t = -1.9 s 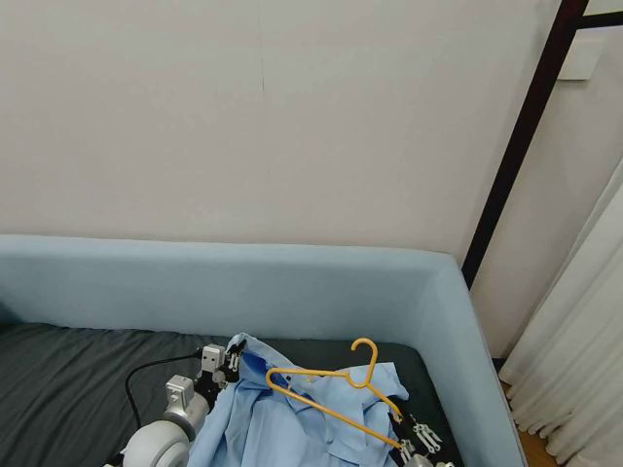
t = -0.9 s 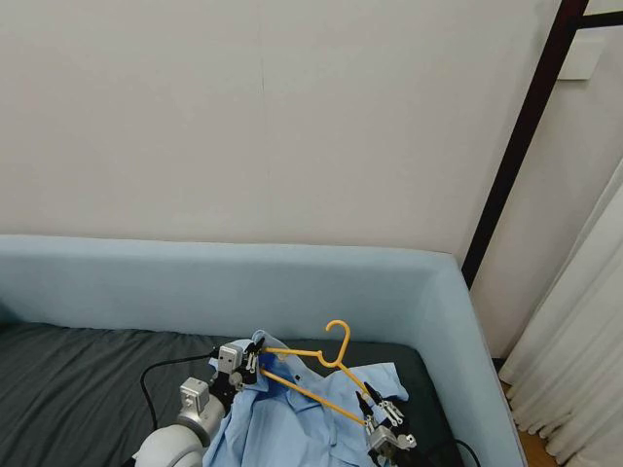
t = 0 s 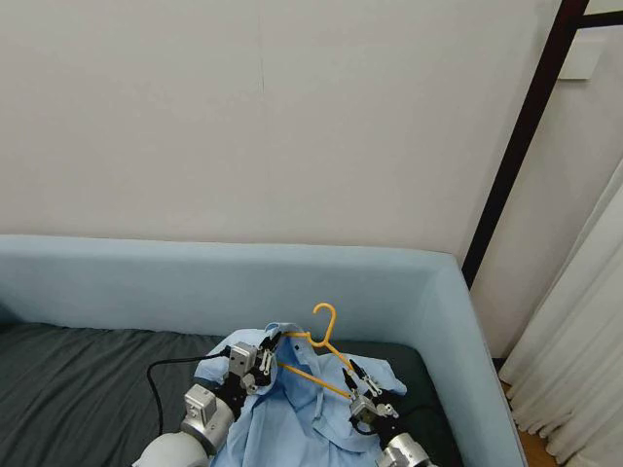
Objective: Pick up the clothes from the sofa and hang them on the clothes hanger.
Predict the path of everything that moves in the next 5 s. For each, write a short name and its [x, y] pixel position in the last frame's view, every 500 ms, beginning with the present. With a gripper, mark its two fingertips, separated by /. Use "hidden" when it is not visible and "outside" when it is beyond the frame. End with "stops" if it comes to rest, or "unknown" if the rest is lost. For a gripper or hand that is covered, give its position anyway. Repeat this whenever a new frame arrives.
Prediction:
yellow clothes hanger: [302, 352] [287, 359] [286, 357] [295, 343] [299, 341] [304, 342] [298, 348] [298, 347] [296, 347] [293, 349] [290, 350]
light blue shirt: [299, 408] [297, 408] [282, 409] [283, 401] [286, 400] [289, 400] [278, 407] stops
robot's left gripper: [276, 333]/[276, 333] [277, 332]/[278, 333] [286, 354]/[286, 354] [278, 362]/[286, 367] [254, 358]/[282, 377] [241, 332]/[275, 359] [216, 301]/[240, 329] [247, 314]/[252, 349] [261, 314]/[261, 348] [265, 332]/[262, 356] [266, 346]/[266, 351]
robot's right gripper: [352, 365]/[347, 370] [333, 365]/[328, 371] [330, 362]/[325, 368] [342, 344]/[337, 350] [346, 343]/[341, 348] [346, 344]/[341, 350] [333, 349]/[328, 354] [336, 345]/[332, 350] [334, 345]/[330, 350] [329, 345]/[325, 350] [328, 347]/[324, 352]

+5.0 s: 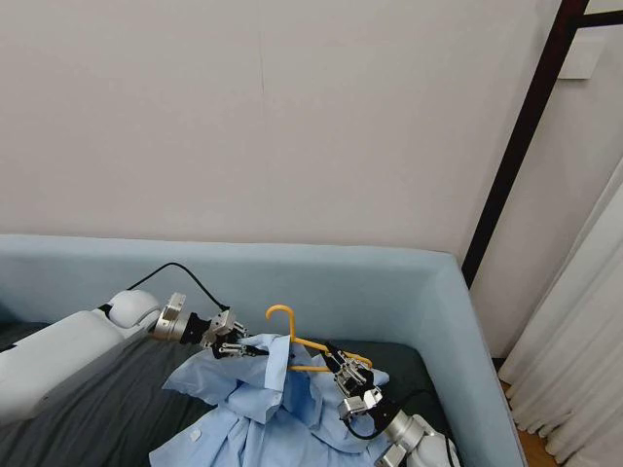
yellow clothes hanger: [290, 350] [290, 348] [285, 356] [288, 345] [291, 341] [290, 342] [288, 343] [286, 342] [285, 341] [282, 341] [277, 341]
robot's left gripper: [266, 346]/[266, 351] [267, 343]/[266, 346] [261, 349]/[261, 352] [263, 338]/[263, 341] [271, 334]/[271, 337] [265, 337]/[265, 340] [265, 340]/[264, 343] [264, 340]/[263, 343] [263, 338]/[262, 341] [260, 340]/[260, 343] [254, 338]/[254, 341]
robot's right gripper: [328, 347]/[324, 352] [328, 346]/[324, 351] [342, 351]/[327, 371] [363, 370]/[335, 397] [369, 416]/[338, 442] [332, 421]/[304, 454] [334, 416]/[306, 441] [332, 411]/[302, 434] [334, 409]/[310, 426] [323, 411]/[315, 416] [329, 404]/[328, 404]

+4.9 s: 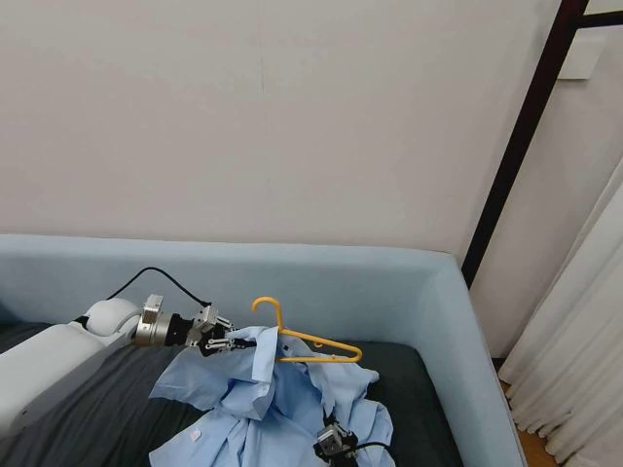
yellow clothes hanger: [278, 341] [272, 341] [267, 343] [263, 345] [274, 341] [302, 335] [336, 332] [346, 305] [347, 273] [351, 247] [349, 238]
light blue shirt: [272, 407] [267, 405] [266, 404] [269, 402] [278, 399] [292, 396] [308, 394] [321, 380] [333, 359] [339, 331] [345, 323]
robot's left gripper: [256, 339]/[256, 342] [251, 338]/[250, 341] [239, 339]/[239, 342] [238, 345]/[238, 348] [255, 335]/[255, 338] [291, 331]/[291, 334] [317, 326]/[317, 329] [321, 309]/[322, 312] [320, 270]/[321, 273] [323, 240]/[323, 243] [326, 237]/[326, 240]
robot's right gripper: [326, 409]/[326, 409] [345, 381]/[345, 381] [355, 355]/[355, 356] [358, 343]/[358, 343] [366, 327]/[366, 327] [374, 319]/[374, 319] [371, 318]/[371, 318] [353, 316]/[353, 316] [358, 284]/[358, 285] [368, 259]/[368, 259] [352, 289]/[343, 302]

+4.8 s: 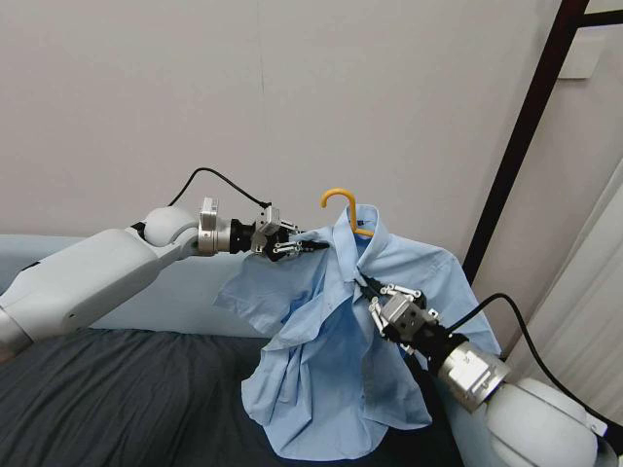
yellow clothes hanger: [351, 242] [347, 232] [325, 226] [304, 220] [299, 232] [294, 239] [287, 239] [281, 238] [279, 239] [279, 241] [295, 245]
light blue shirt: [344, 326] [348, 319] [327, 305] [307, 291] [307, 299] [305, 304] [299, 303] [294, 303] [293, 304] [292, 305] [307, 309]
robot's left gripper: [324, 240]/[324, 243] [319, 231]/[320, 234] [300, 219]/[301, 222] [275, 220]/[275, 223] [269, 236]/[269, 240] [263, 234]/[263, 238] [255, 234]/[255, 238] [250, 237]/[250, 240] [251, 239]/[251, 242] [247, 236]/[247, 239] [265, 241]/[266, 244]
robot's right gripper: [358, 278]/[355, 281] [358, 289]/[338, 316] [392, 286]/[354, 322] [409, 250]/[367, 284] [411, 241]/[374, 276] [432, 254]/[396, 279] [420, 266]/[401, 279] [411, 272]/[411, 272] [417, 269]/[417, 269] [428, 245]/[414, 256] [416, 240]/[386, 270]

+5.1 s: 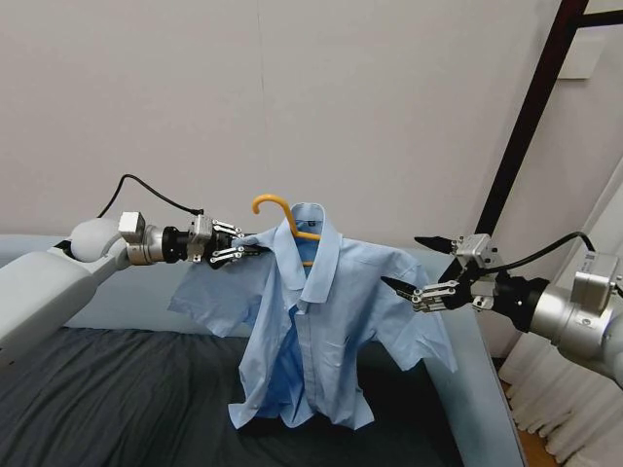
yellow clothes hanger: [300, 246] [327, 250] [350, 257] [353, 262] [355, 268] [357, 272] [361, 267] [374, 247] [384, 233] [381, 235] [375, 237]
light blue shirt: [312, 310] [340, 317] [364, 328] [370, 333] [375, 338] [380, 341] [384, 339] [386, 326] [389, 318] stops
robot's left gripper: [273, 243]/[273, 246] [303, 244]/[303, 248] [322, 246]/[322, 250] [327, 262]/[327, 265] [326, 266]/[326, 270] [325, 247]/[324, 266] [301, 230]/[298, 274] [277, 213]/[288, 255] [280, 223]/[309, 258] [293, 251]/[329, 271] [327, 247]/[360, 261]
robot's right gripper: [419, 240]/[388, 275] [440, 241]/[412, 278] [435, 258]/[413, 293] [428, 275]/[419, 289] [423, 289]/[421, 293] [421, 294]/[419, 297] [421, 293]/[420, 296] [424, 280]/[422, 282] [437, 264]/[435, 266] [430, 269]/[427, 271] [426, 273]/[424, 275]

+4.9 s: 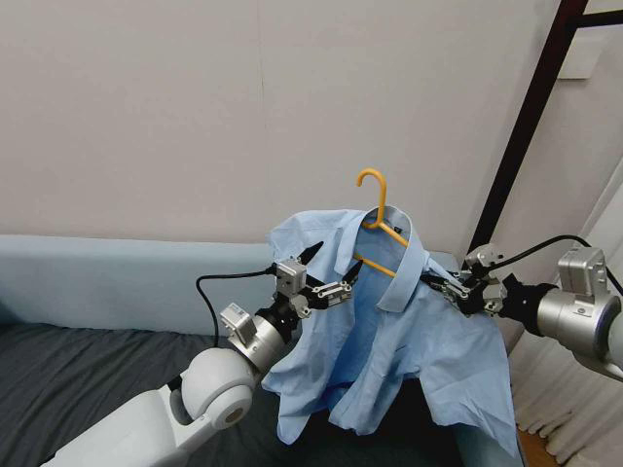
yellow clothes hanger: [375, 237] [377, 237] [380, 237] [380, 238] [383, 234] [387, 225] [391, 212] [405, 204] [457, 185] [538, 147] [600, 106]
light blue shirt: [386, 319] [388, 319] [389, 319] [388, 320] [390, 318] [397, 312] [404, 303] [415, 300] [461, 295] [524, 278] [555, 251]
robot's left gripper: [321, 245]/[357, 261] [348, 251]/[362, 257] [367, 250]/[367, 250] [356, 249]/[360, 250] [304, 244]/[329, 256] [256, 284]/[296, 301] [215, 322]/[256, 329] [178, 373]/[221, 372] stops
robot's right gripper: [426, 273]/[423, 274] [427, 272]/[425, 274] [430, 272]/[427, 273] [429, 273]/[427, 274] [430, 272]/[427, 274] [442, 258]/[440, 260] [444, 250]/[441, 252] [450, 249]/[447, 251] [519, 231]/[515, 233] [599, 199]/[593, 200] outside

